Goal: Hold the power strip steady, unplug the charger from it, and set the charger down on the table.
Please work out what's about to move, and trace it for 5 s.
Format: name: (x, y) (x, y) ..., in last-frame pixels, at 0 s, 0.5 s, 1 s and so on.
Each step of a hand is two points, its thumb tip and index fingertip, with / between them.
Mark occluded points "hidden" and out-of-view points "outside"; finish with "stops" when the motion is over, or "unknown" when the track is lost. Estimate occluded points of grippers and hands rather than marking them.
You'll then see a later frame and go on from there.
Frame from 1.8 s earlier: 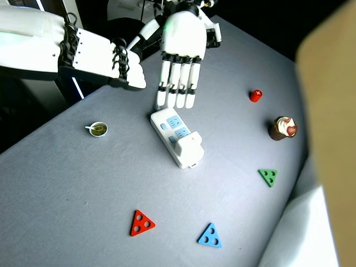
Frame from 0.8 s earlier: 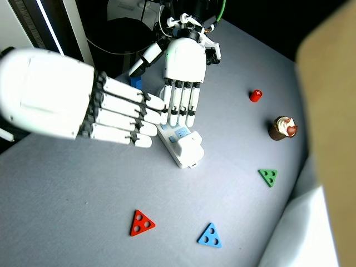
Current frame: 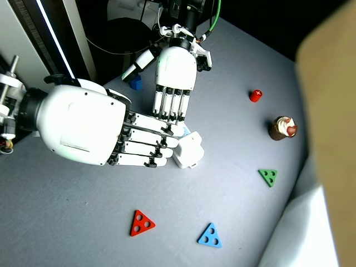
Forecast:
left robot hand: (130, 106)/(184, 131) (142, 117)/(190, 144) (154, 127)/(196, 156) (166, 134)/(204, 165) (174, 135)/(210, 164) (176, 135)/(206, 159) (178, 139)/(199, 155) (179, 138)/(200, 154) (180, 138)/(201, 152) (181, 138)/(202, 152) (183, 138)/(204, 153)

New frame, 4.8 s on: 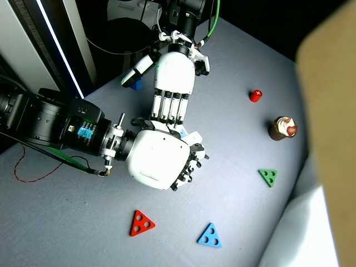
white charger: (190, 145) (192, 144) (199, 141) (193, 145) (181, 152) (168, 160) (156, 163) (147, 152) (146, 142) stops
left robot hand: (182, 138)/(203, 153) (184, 137)/(205, 152) (191, 134)/(213, 148) (184, 138)/(207, 153) (173, 144)/(193, 160) (161, 151)/(176, 167) (150, 153)/(163, 171) (144, 142)/(166, 159) (146, 116)/(189, 123) (113, 62)/(171, 98) (83, 50)/(146, 90)
right robot hand: (123, 85)/(153, 127) (122, 86)/(153, 128) (122, 87)/(154, 128) (122, 87)/(154, 128) (122, 87)/(154, 128) (122, 87)/(154, 128) (122, 87)/(155, 129) (122, 87)/(155, 129) (122, 87)/(155, 129) (122, 86)/(155, 129) (126, 82)/(163, 129)

